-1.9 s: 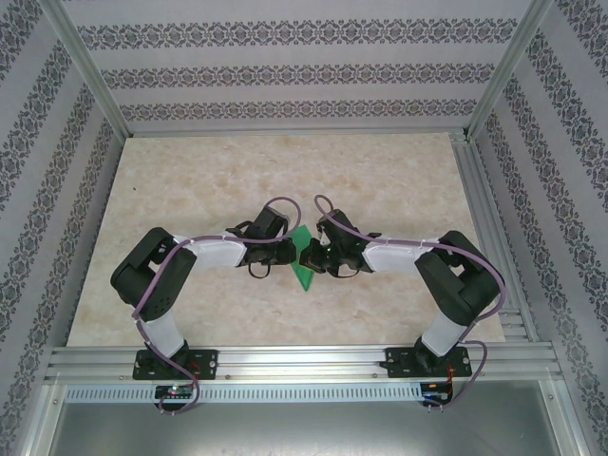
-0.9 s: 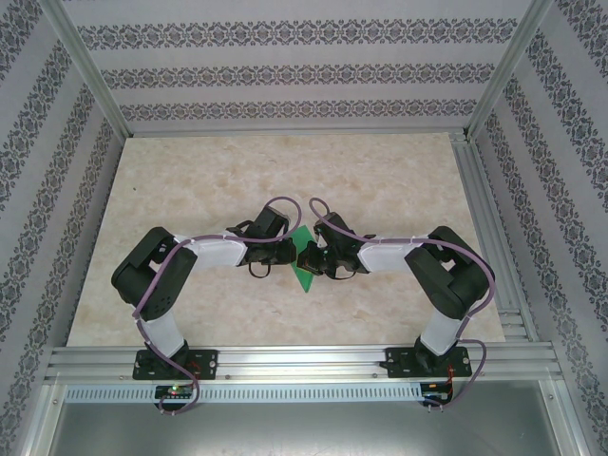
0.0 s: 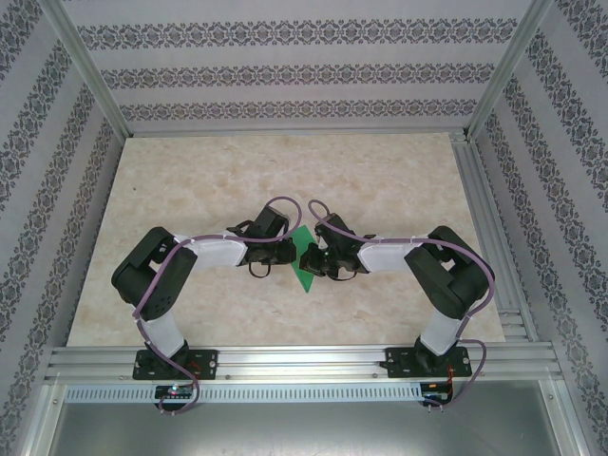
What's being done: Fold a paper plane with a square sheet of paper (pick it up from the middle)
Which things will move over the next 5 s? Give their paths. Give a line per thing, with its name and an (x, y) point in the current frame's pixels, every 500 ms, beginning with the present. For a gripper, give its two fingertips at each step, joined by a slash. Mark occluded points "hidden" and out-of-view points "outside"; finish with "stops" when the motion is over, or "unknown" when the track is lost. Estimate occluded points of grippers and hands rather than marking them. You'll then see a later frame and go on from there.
robot's right gripper: (300, 268)/(301, 269) (300, 268)/(301, 269) (299, 268)/(300, 269) (293, 266)/(301, 269) (293, 266)/(300, 269) (298, 267)/(301, 269) (300, 268)/(301, 268) (301, 268)/(301, 268) (301, 268)/(301, 268) (299, 270)/(299, 270) (304, 287)/(304, 287)

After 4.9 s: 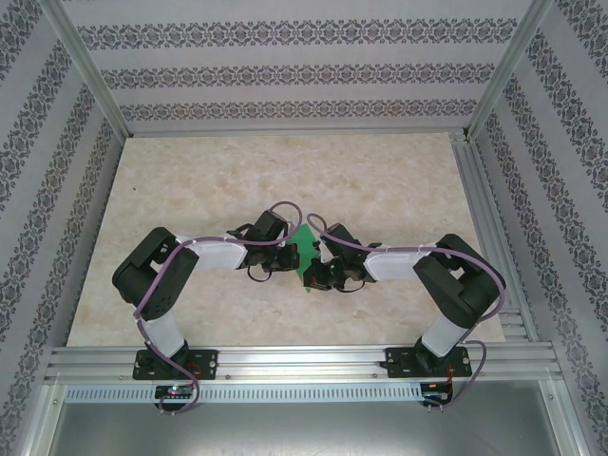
robot's left gripper: (297, 265)/(297, 265) (298, 265)/(298, 265) (298, 265)/(298, 264) (298, 264)/(298, 264) (298, 264)/(298, 264) (288, 261)/(292, 260) (298, 282)/(301, 281) (302, 287)/(303, 286) (302, 286)/(303, 286) (305, 287)/(308, 287) (305, 292)/(307, 291)
robot's right gripper: (304, 286)/(304, 286) (305, 286)/(305, 286) (305, 290)/(305, 290) (308, 267)/(308, 267) (308, 269)/(308, 269) (303, 275)/(303, 275) (300, 268)/(300, 268) (303, 269)/(303, 269) (308, 271)/(308, 271) stops

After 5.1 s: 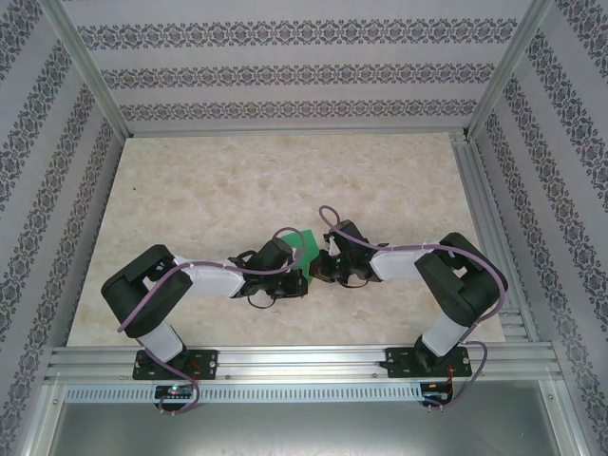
green folded paper: (300, 258) (300, 257) (300, 256) (299, 256) (298, 257) (298, 259) (298, 260) (298, 261) (298, 262) (303, 252) (307, 245)
robot's left gripper: (305, 292)/(307, 292) (305, 291)/(306, 291) (304, 291)/(306, 291) (304, 291)/(306, 291) (304, 291)/(306, 291) (304, 291)/(305, 291) (295, 284)/(303, 284) (291, 275)/(295, 275) (289, 274)/(292, 274) (276, 265)/(290, 265) (245, 244)/(273, 242)
robot's right gripper: (309, 274)/(309, 274) (313, 267)/(313, 267) (322, 248)/(322, 248) (308, 274)/(308, 274) (311, 267)/(311, 267) (320, 252)/(320, 252) (327, 241)/(338, 245) (310, 265)/(319, 267) (303, 265)/(305, 266) (309, 248)/(309, 248) (303, 232)/(303, 232)

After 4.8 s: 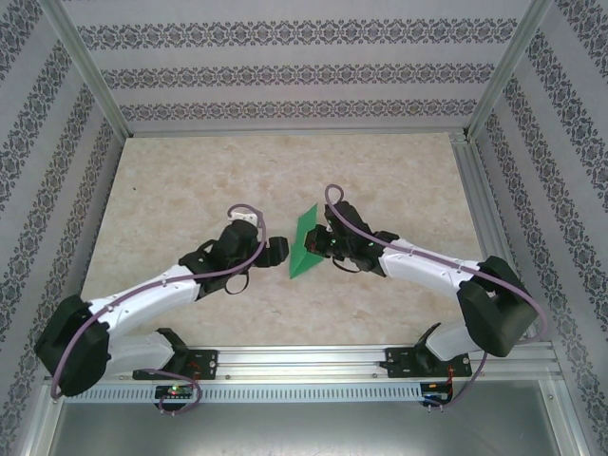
robot's left gripper: (258, 246)/(283, 245) (246, 249)/(275, 252) (270, 254)/(294, 269) (287, 253)/(302, 264) (288, 254)/(297, 261) (290, 256)/(293, 259) (291, 257)/(295, 260) (289, 256)/(296, 262) (290, 256)/(297, 262) (294, 258)/(296, 259) (296, 261)/(297, 262)
robot's right gripper: (306, 242)/(306, 242) (304, 240)/(304, 240) (306, 245)/(306, 245) (304, 250)/(304, 250) (304, 248)/(304, 249) (305, 240)/(309, 246) (308, 242)/(309, 245) (308, 243)/(308, 244) (307, 244)/(308, 245) (307, 235)/(314, 244) (312, 238)/(322, 244)

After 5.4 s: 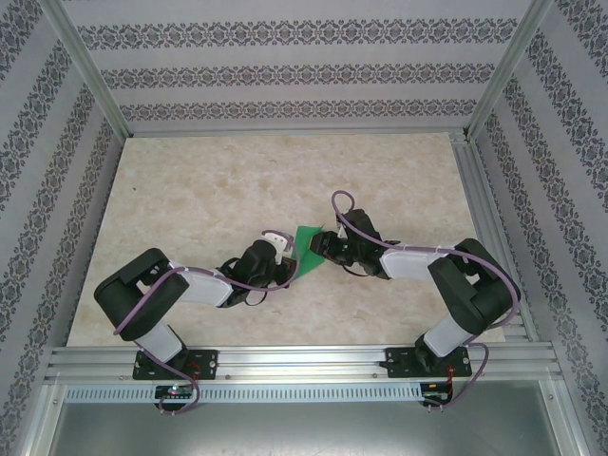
robot's left gripper: (296, 264)/(297, 264) (294, 267)/(295, 267) (293, 266)/(294, 265) (289, 263)/(290, 263) (288, 264)/(289, 264) (289, 264)/(289, 263) (286, 263)/(287, 263) (285, 263)/(287, 262) (283, 266)/(287, 264) (280, 271)/(285, 269) (280, 272)/(283, 272)
robot's right gripper: (310, 246)/(319, 250) (303, 247)/(313, 251) (301, 250)/(312, 255) (299, 249)/(311, 255) (291, 242)/(305, 246) (289, 246)/(305, 251) (288, 248)/(307, 255) stops

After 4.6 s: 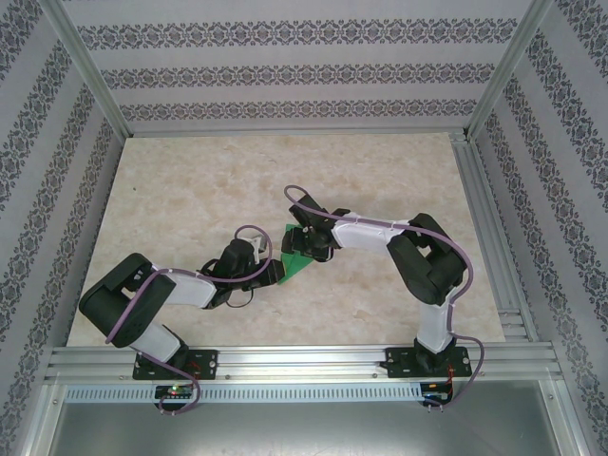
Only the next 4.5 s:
robot's left gripper: (280, 271)/(285, 270) (280, 273)/(283, 273) (272, 278)/(276, 277) (263, 270)/(268, 269) (278, 270)/(281, 269) (286, 266)/(288, 266) stops
robot's right gripper: (289, 250)/(309, 255) (290, 251)/(309, 255) (289, 251)/(310, 255) (291, 252)/(310, 256) (291, 253)/(311, 256) (291, 253)/(311, 256) (291, 253)/(311, 256) (291, 253)/(311, 257) (289, 251)/(309, 254) (290, 229)/(303, 232)

